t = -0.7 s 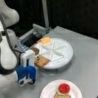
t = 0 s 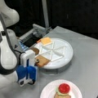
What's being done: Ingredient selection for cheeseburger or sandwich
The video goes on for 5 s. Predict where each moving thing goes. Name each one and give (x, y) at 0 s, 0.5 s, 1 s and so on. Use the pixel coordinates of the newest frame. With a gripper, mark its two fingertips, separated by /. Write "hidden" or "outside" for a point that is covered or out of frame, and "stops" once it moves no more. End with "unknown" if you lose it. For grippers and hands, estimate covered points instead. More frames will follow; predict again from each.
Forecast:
brown bread slice: (42, 61) (40, 61) (39, 62) (42, 63) (50, 68) (52, 74) (56, 80) (60, 87) (63, 91) (65, 92) (65, 92)
gripper: (39, 62)/(39, 61) (38, 63)/(38, 62) (35, 63)/(35, 62) (38, 63)/(38, 62) (47, 69)/(47, 67) (49, 75)/(49, 73) (55, 82)/(56, 80) (59, 87)/(59, 85) (59, 91)/(60, 89) (61, 91)/(61, 89) (61, 91)/(62, 89)

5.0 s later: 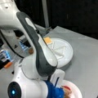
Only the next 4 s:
brown bread slice: (65, 92) (66, 90) (66, 88) (65, 87) stops
gripper: (61, 91)/(62, 89) (61, 91)/(62, 90) (60, 96)/(63, 87) outside/(64, 86) outside/(64, 87) outside/(66, 89) (54, 96)/(66, 82) (52, 82)/(63, 69) (49, 71)/(60, 59)

